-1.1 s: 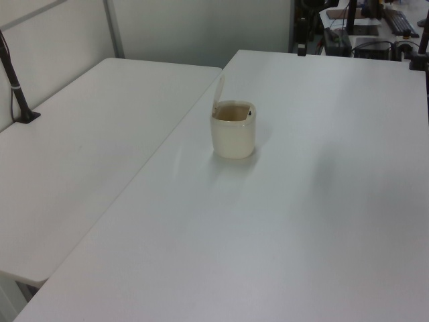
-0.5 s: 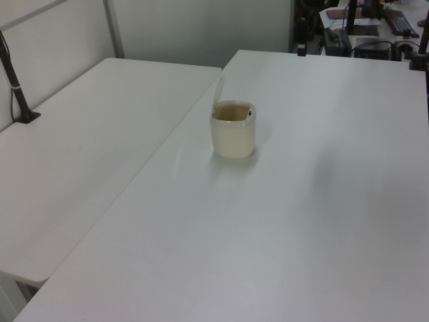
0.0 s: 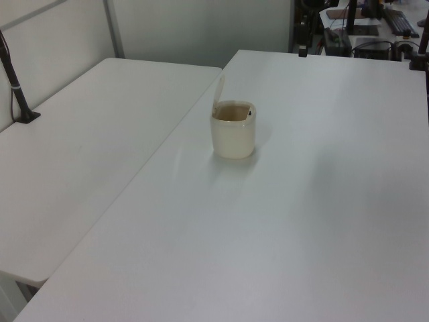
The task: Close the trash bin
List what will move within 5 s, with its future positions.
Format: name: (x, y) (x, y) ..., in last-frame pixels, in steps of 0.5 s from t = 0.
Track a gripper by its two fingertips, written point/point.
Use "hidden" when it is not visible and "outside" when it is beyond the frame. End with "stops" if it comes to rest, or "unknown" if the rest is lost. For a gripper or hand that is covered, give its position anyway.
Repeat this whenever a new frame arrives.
cream trash bin lid: (219, 96) (219, 96) (219, 96) (219, 96) (219, 96) (219, 96) (219, 96) (219, 96) (219, 96) (227, 100) (232, 109)
gripper: (307, 47)/(302, 57) (304, 54)/(304, 55) (301, 55)/(301, 55) (283, 51)/(283, 51) (267, 40)/(267, 40) (249, 39)/(249, 39) (228, 54)/(228, 54) (212, 62)/(212, 62) (211, 76)/(211, 76) (231, 90)/(231, 90) (245, 100)/(245, 101)

